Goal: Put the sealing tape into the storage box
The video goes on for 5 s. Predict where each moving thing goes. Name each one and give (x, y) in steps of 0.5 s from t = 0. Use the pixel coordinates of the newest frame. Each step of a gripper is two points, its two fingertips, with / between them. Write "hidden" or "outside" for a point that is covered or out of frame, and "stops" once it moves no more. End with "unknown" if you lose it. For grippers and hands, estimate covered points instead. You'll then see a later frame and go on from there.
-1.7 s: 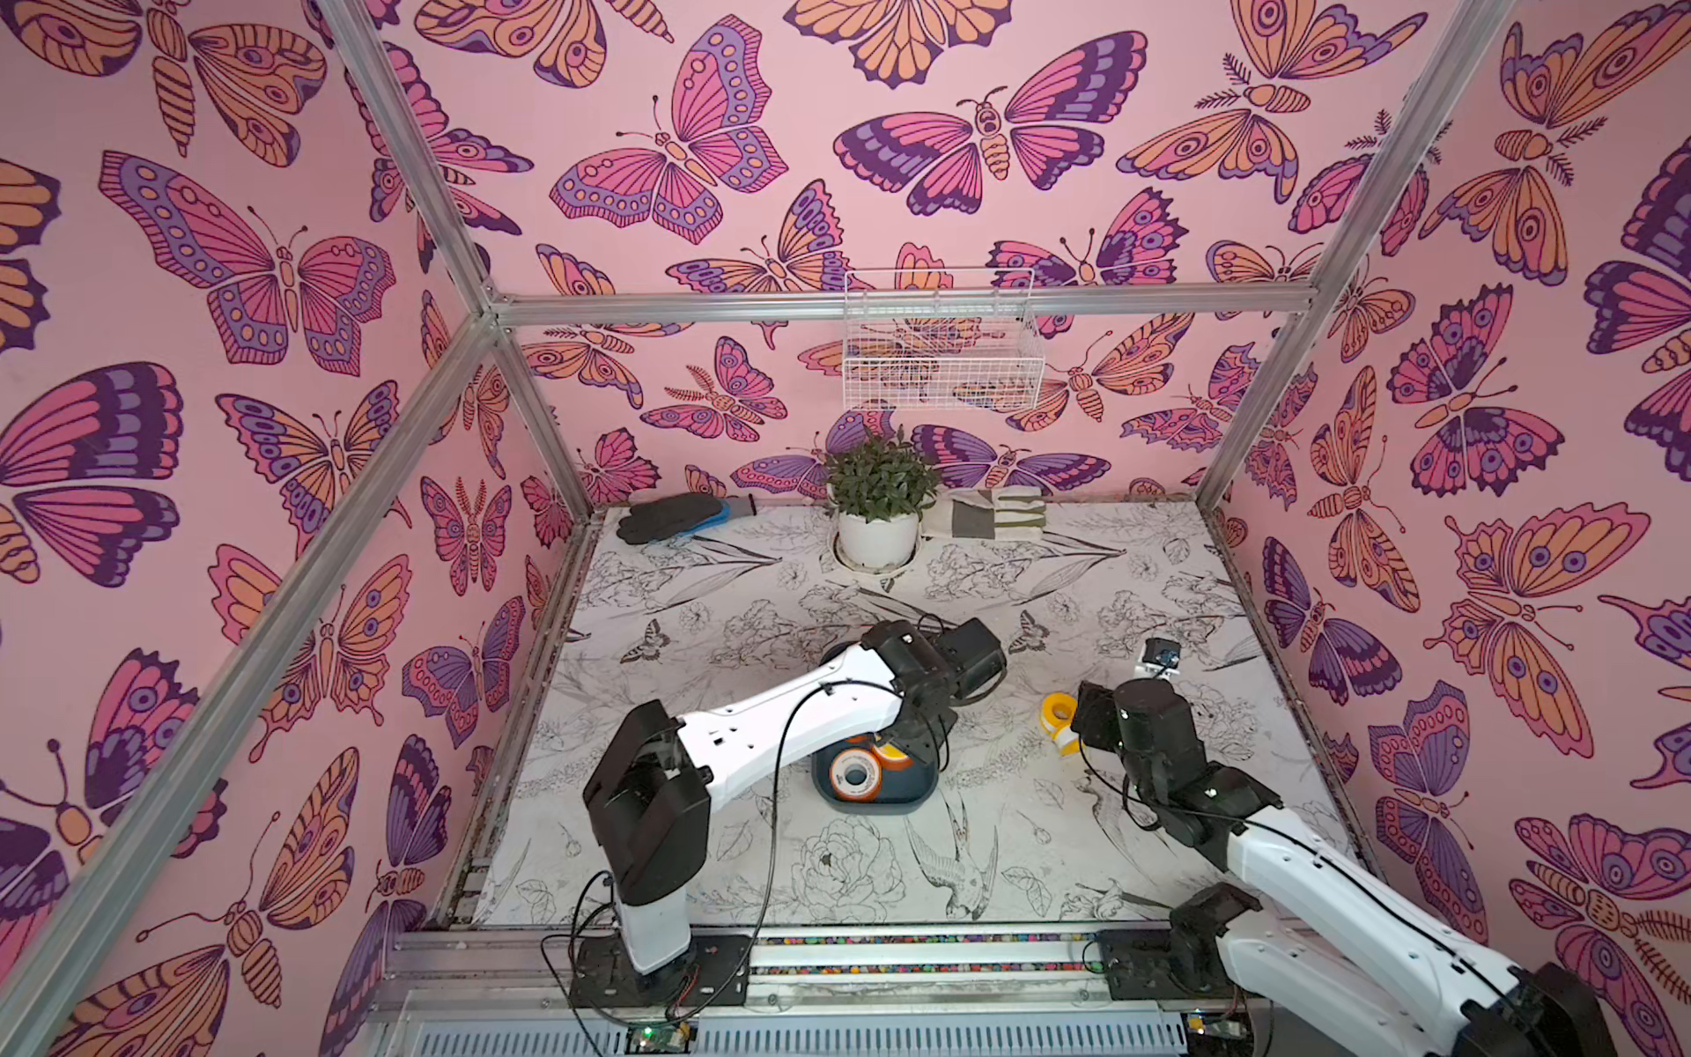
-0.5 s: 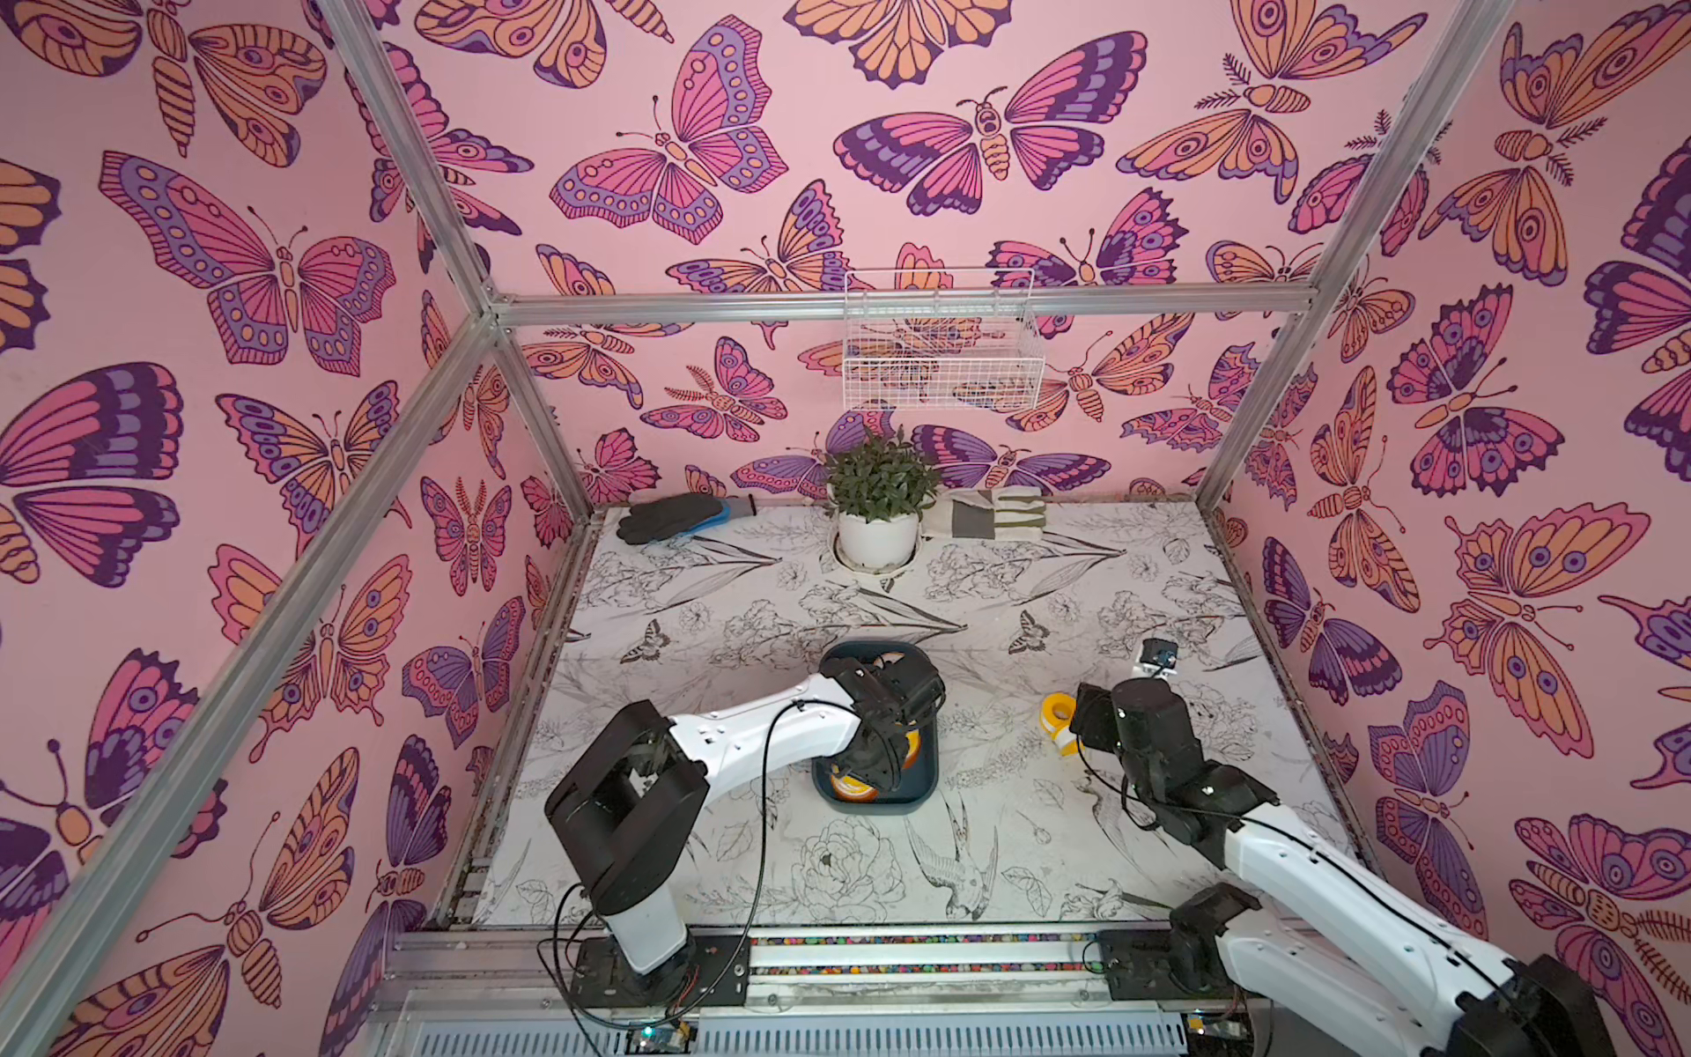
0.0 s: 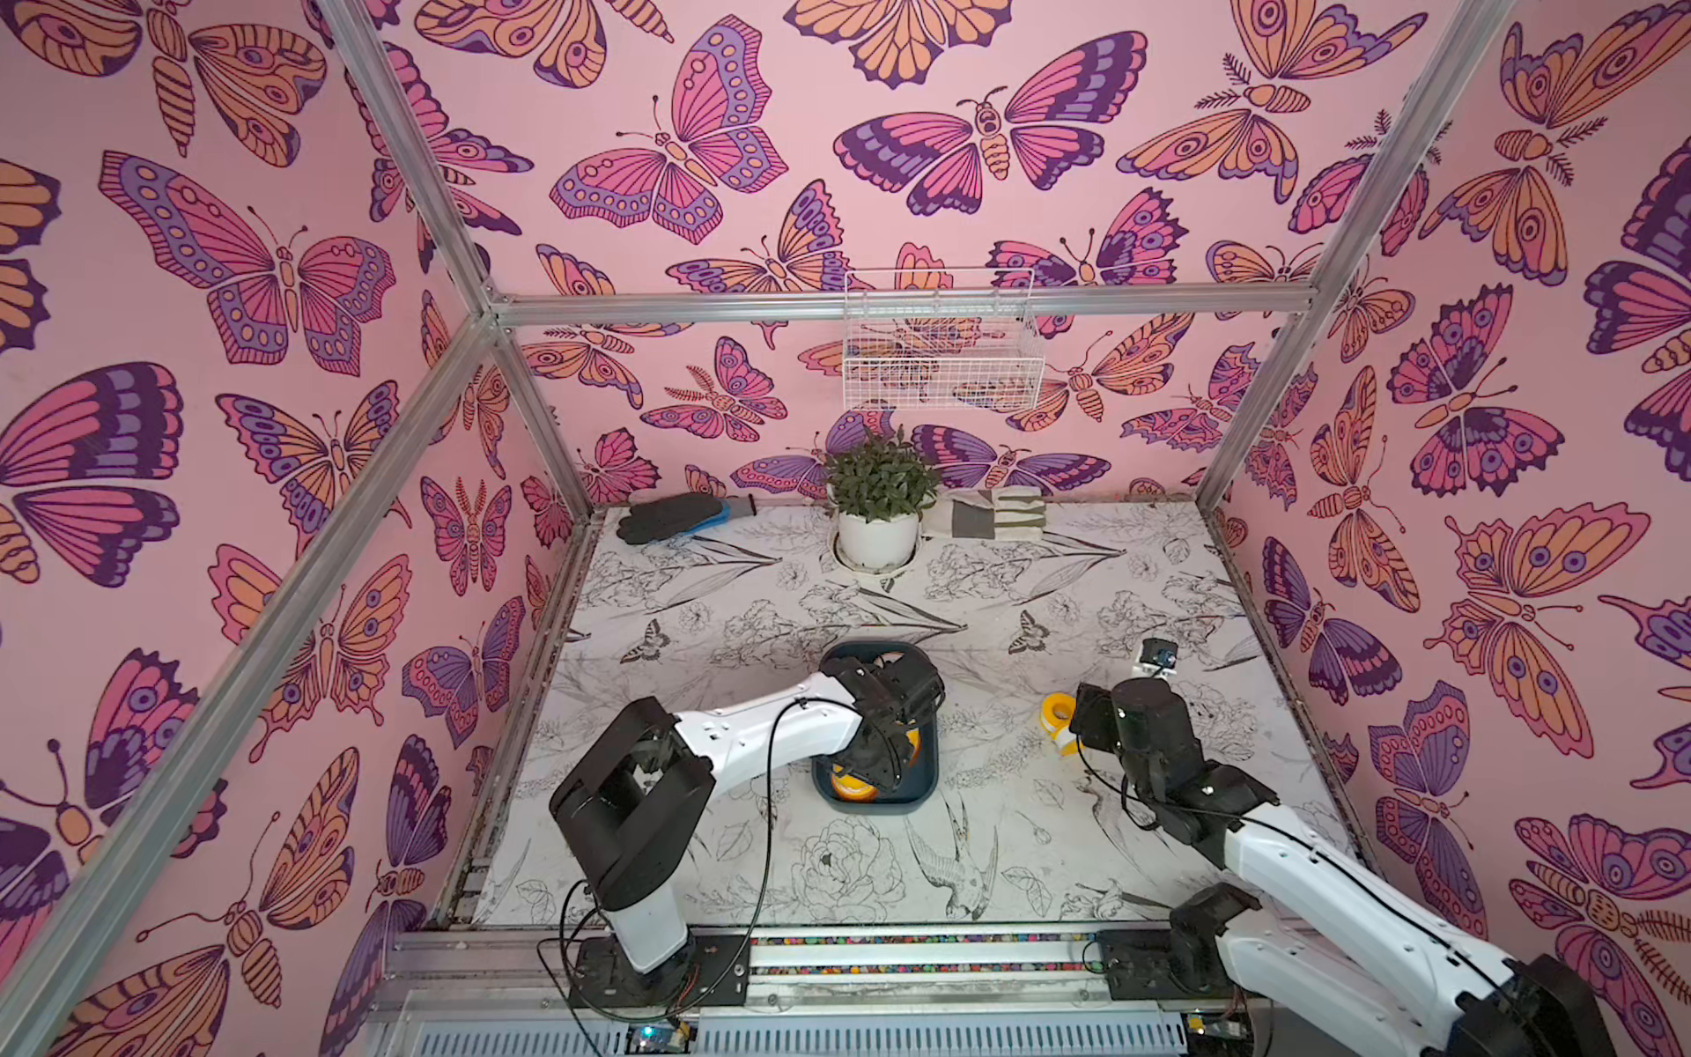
left gripper: (838, 756)/(877, 785) (856, 718)/(854, 771) (799, 757)/(789, 813) stops
right gripper: (1073, 724)/(1094, 690) (1073, 724)/(1094, 690) (1066, 713)/(1094, 678) (1053, 725)/(1092, 699) (1052, 738)/(1091, 717) (1060, 748)/(1091, 727) (1065, 750)/(1089, 729) (1065, 743)/(1090, 722) (1038, 709)/(1065, 690) (971, 681)/(1002, 663) (894, 675)/(926, 656)

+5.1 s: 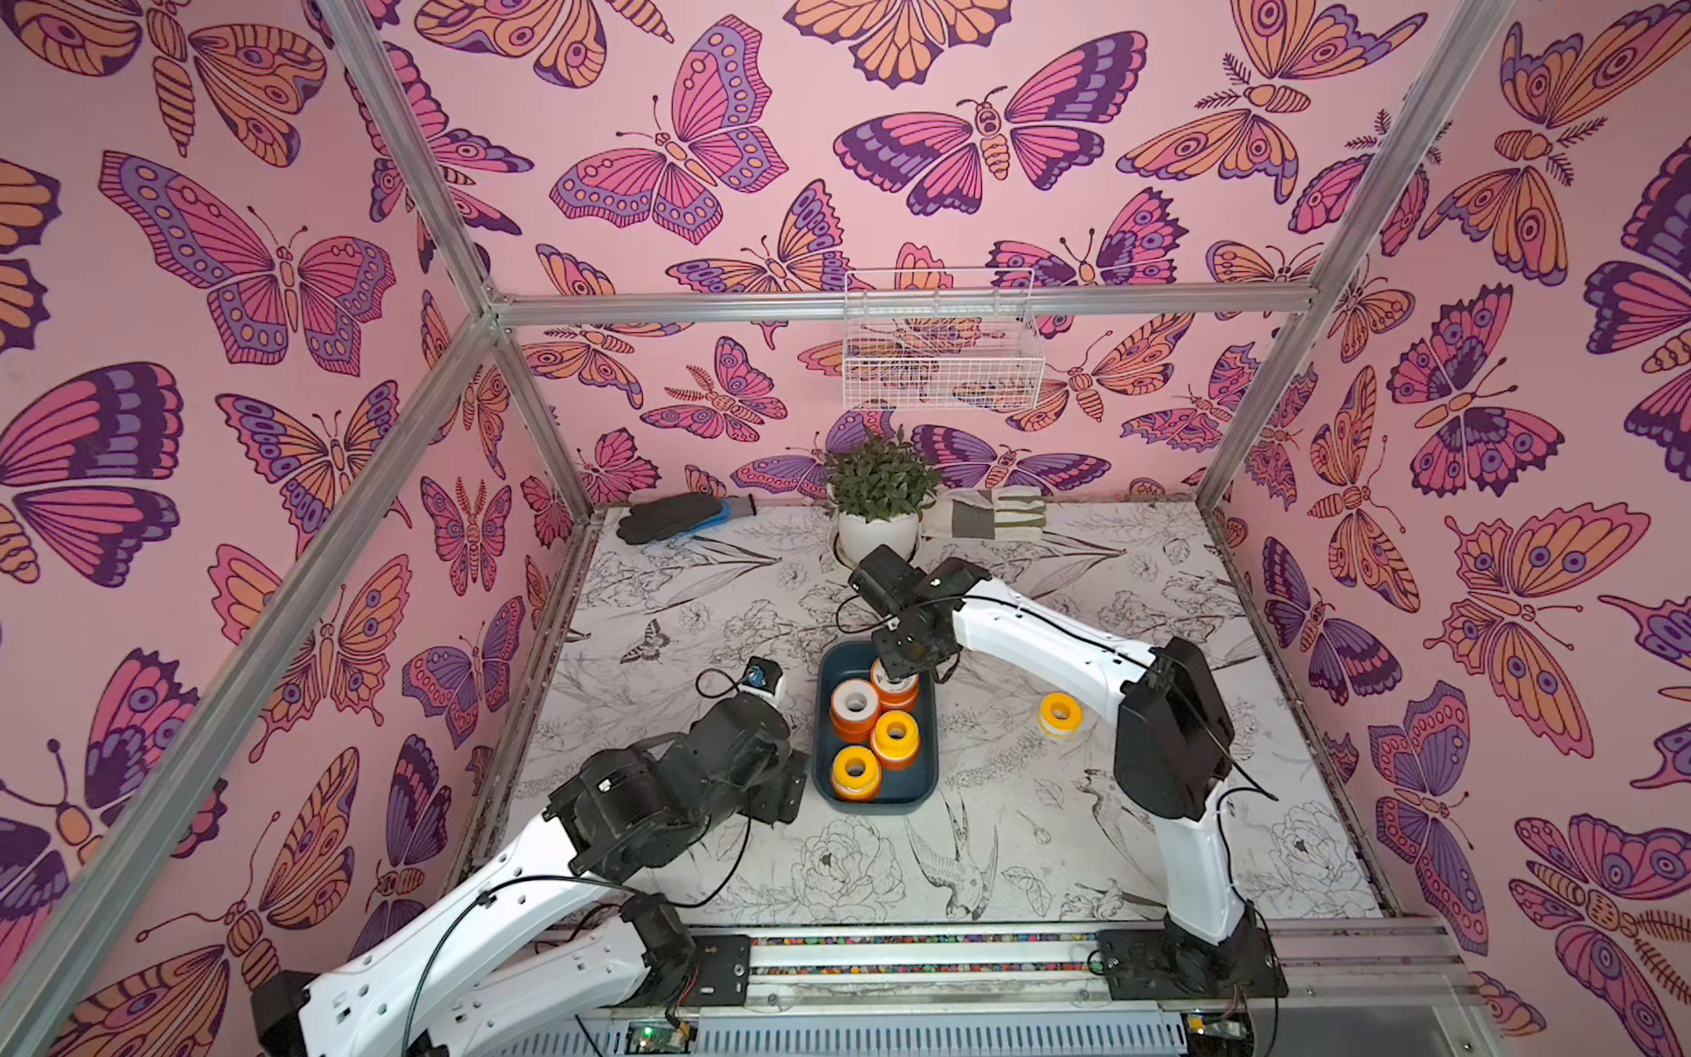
left gripper: (787, 761)/(777, 817) (787, 761)/(777, 817) (786, 761)/(775, 817) (785, 761)/(774, 817) (785, 761)/(774, 817) (785, 761)/(774, 817) (785, 761)/(774, 817) (785, 761)/(774, 817) (785, 761)/(774, 817) (785, 761)/(775, 817) (853, 745)/(860, 795)
right gripper: (885, 674)/(917, 655) (880, 674)/(912, 655) (880, 678)/(912, 660) (879, 683)/(911, 664) (878, 687)/(909, 666) (877, 689)/(909, 666) (877, 690)/(909, 666) (877, 691)/(919, 665) (952, 681)/(993, 654) (1078, 717)/(1098, 674) (1096, 729)/(1115, 686)

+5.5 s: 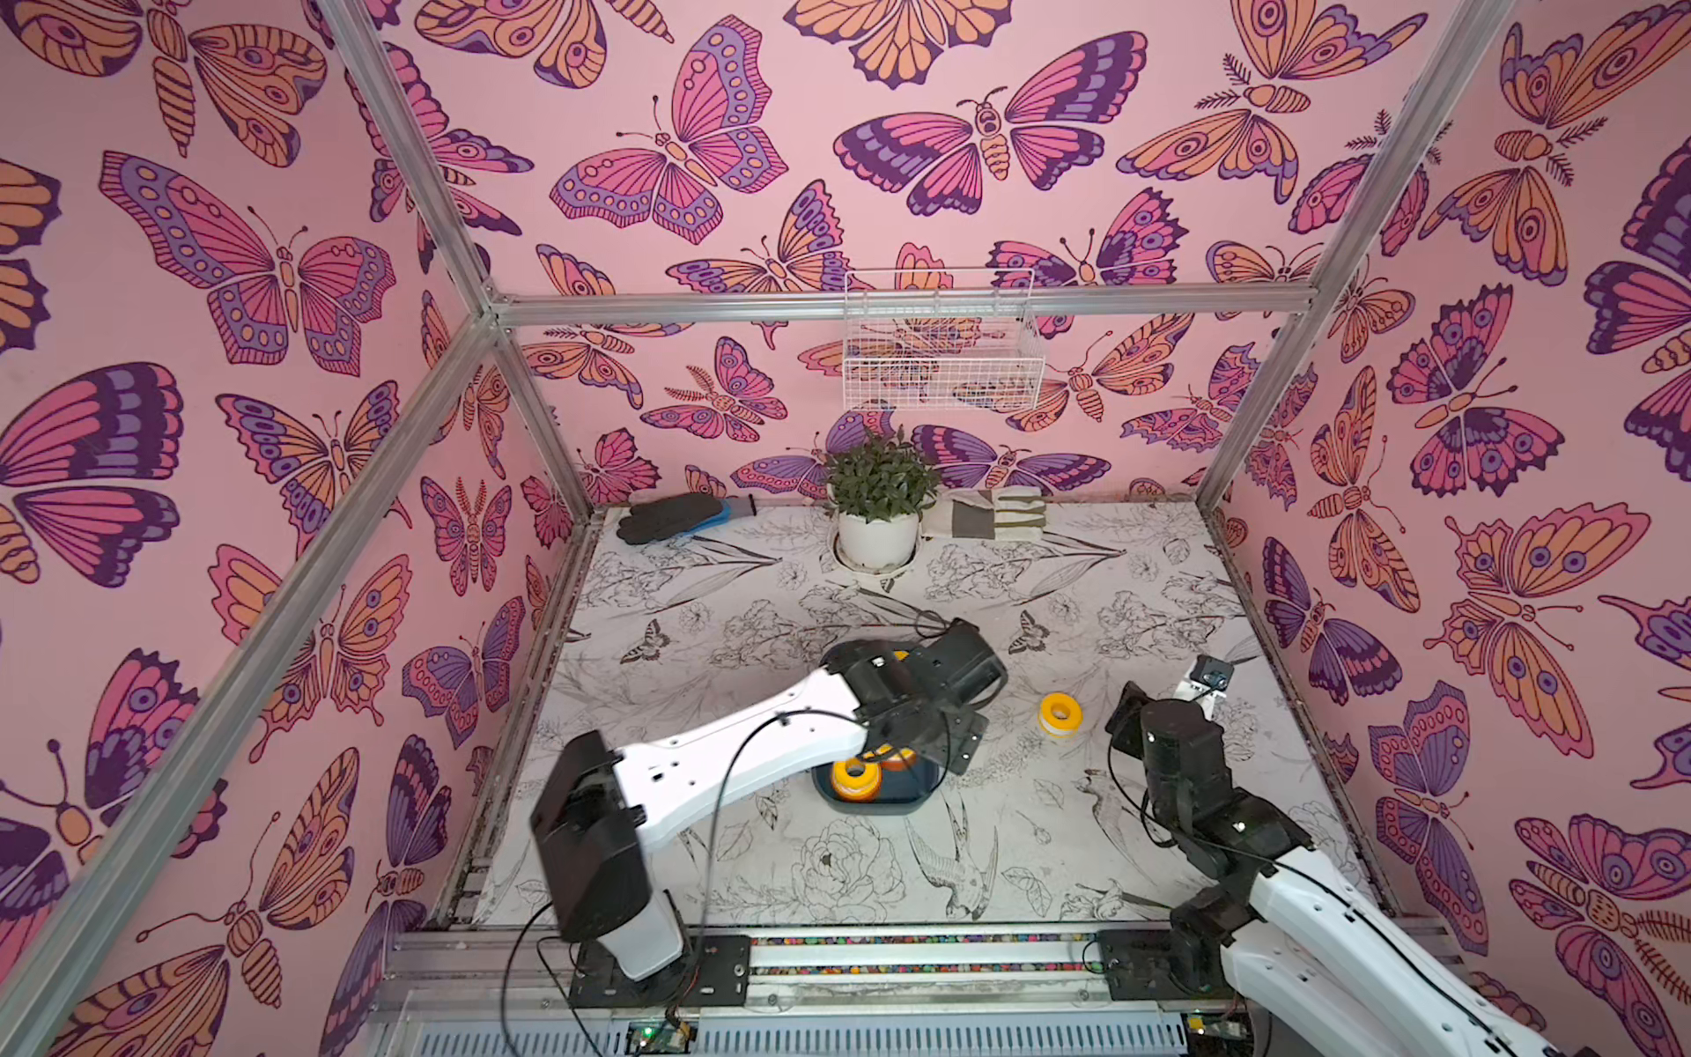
yellow sealing tape roll: (1060, 711) hidden hidden hidden hidden hidden hidden hidden hidden (856, 698) (856, 698)
left gripper: (930, 727)/(956, 769) (1019, 709)/(1056, 749) (1031, 706)/(1070, 743) (1038, 703)/(1077, 738) (1029, 700)/(1066, 731) (1014, 687)/(1047, 715) (922, 675)/(955, 699) (844, 692)/(881, 710) (838, 690)/(875, 708) stops

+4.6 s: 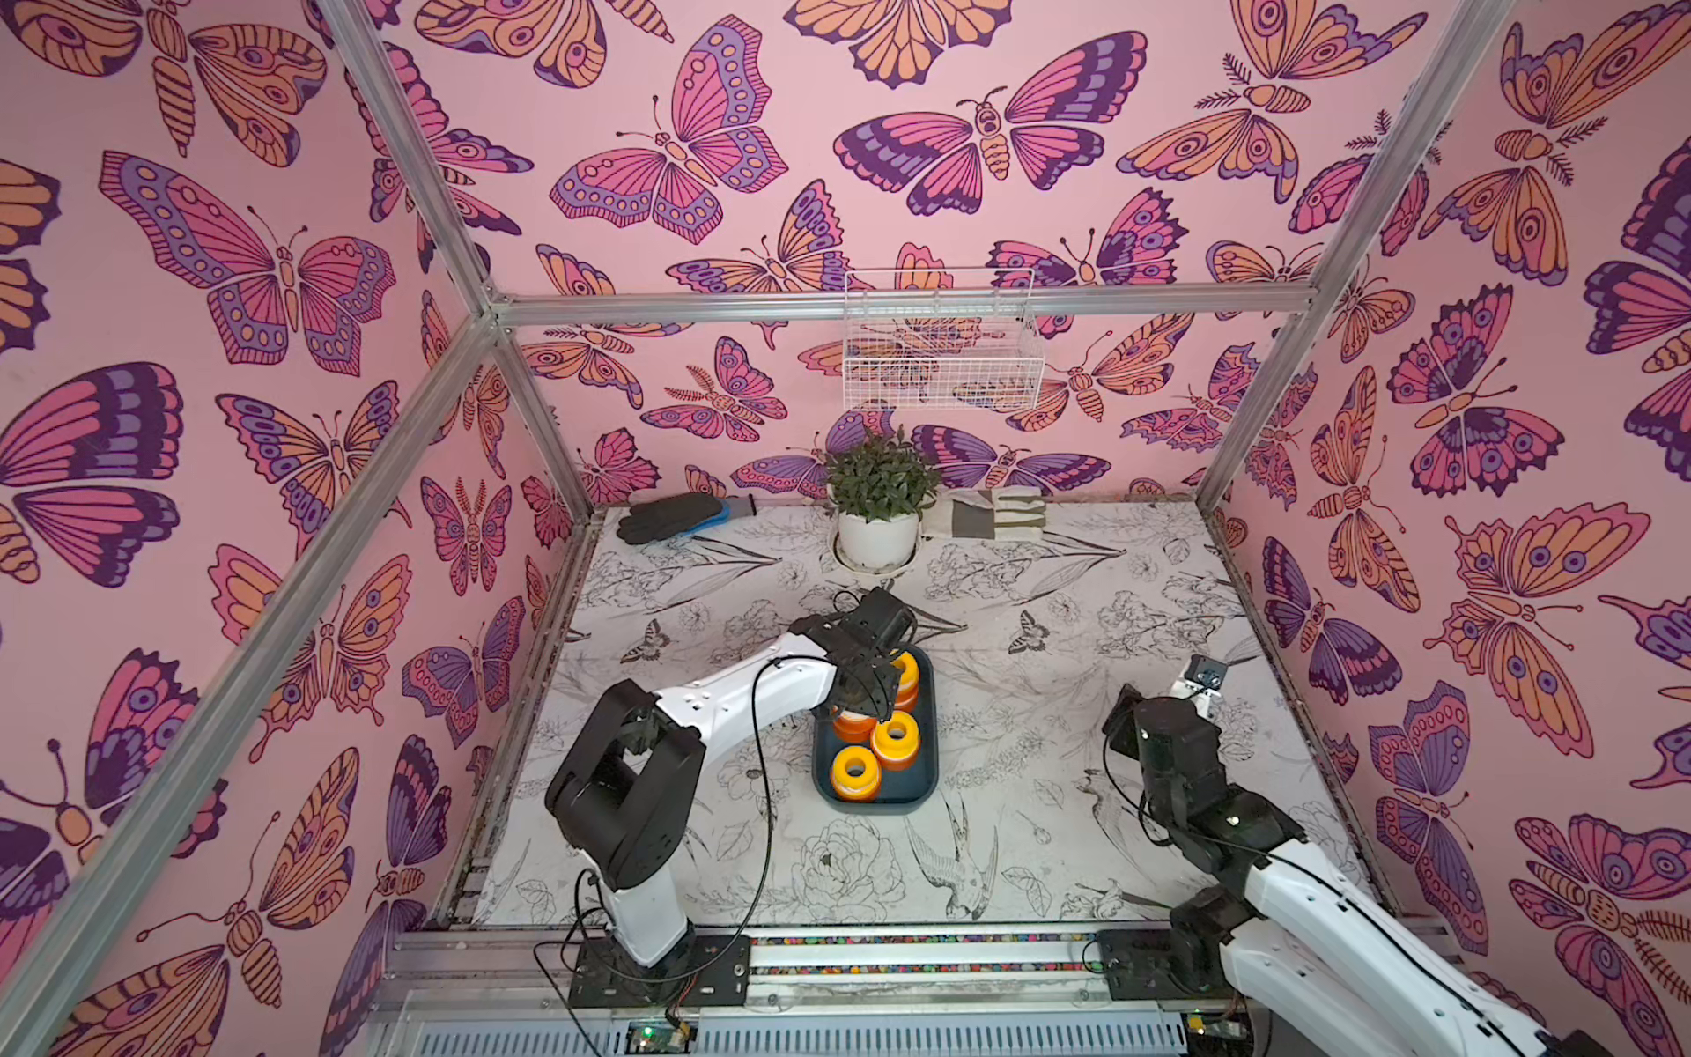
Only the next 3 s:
left gripper: (838, 690)/(875, 708) (828, 690)/(877, 706) (671, 695)/(769, 678) (618, 708)/(705, 692) (634, 674)/(716, 666) (645, 655)/(722, 647) (647, 650)/(724, 642)
right gripper: (1104, 735)/(1128, 687) (1104, 735)/(1128, 687) (1095, 707)/(1118, 665) (1112, 690)/(1141, 653) (1104, 692)/(1128, 661) (1111, 671)/(1137, 638) (1112, 666)/(1139, 632)

